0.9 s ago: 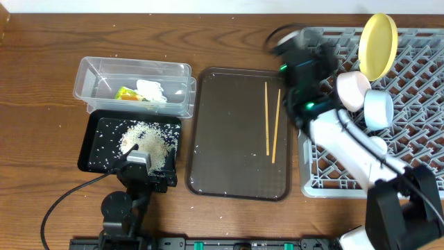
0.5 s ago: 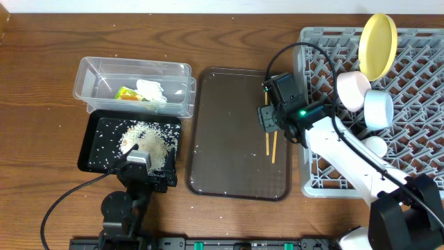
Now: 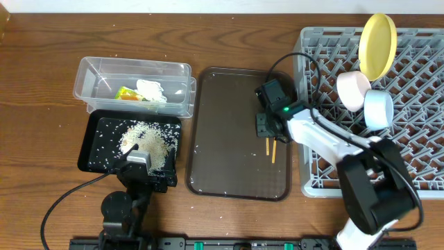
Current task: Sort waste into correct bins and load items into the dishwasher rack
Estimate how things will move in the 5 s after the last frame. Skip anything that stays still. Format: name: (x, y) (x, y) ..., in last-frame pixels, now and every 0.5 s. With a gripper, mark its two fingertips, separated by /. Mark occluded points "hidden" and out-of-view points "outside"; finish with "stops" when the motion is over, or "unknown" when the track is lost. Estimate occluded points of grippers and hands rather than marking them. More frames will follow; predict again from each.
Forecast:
wooden chopstick: (266, 119) (290, 87) (311, 70) (314, 94) (312, 106) stops
wooden chopstick: (276, 126) (282, 127) (286, 127) (286, 127) (285, 127) (282, 129) (275, 90) (312, 99) (313, 106) stops
robot's right gripper: (262, 128)/(273, 127) (266, 124)/(266, 124) (320, 86)/(320, 86) (282, 109)/(296, 105) (274, 128)/(285, 127) (279, 138)/(280, 138) (277, 100)/(277, 100) (306, 102)/(320, 101) (269, 115)/(306, 100) (292, 154)/(332, 131) (331, 131)/(377, 124)

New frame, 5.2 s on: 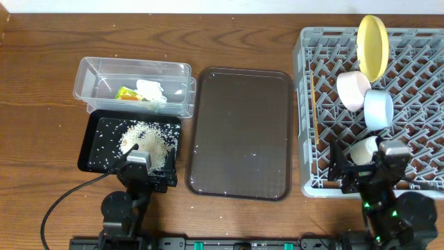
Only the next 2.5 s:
yellow plate: (373, 48) (360, 52) stops
robot's right gripper: (332, 142)/(374, 139) (330, 141)/(366, 142) (328, 140)/(360, 143) stops

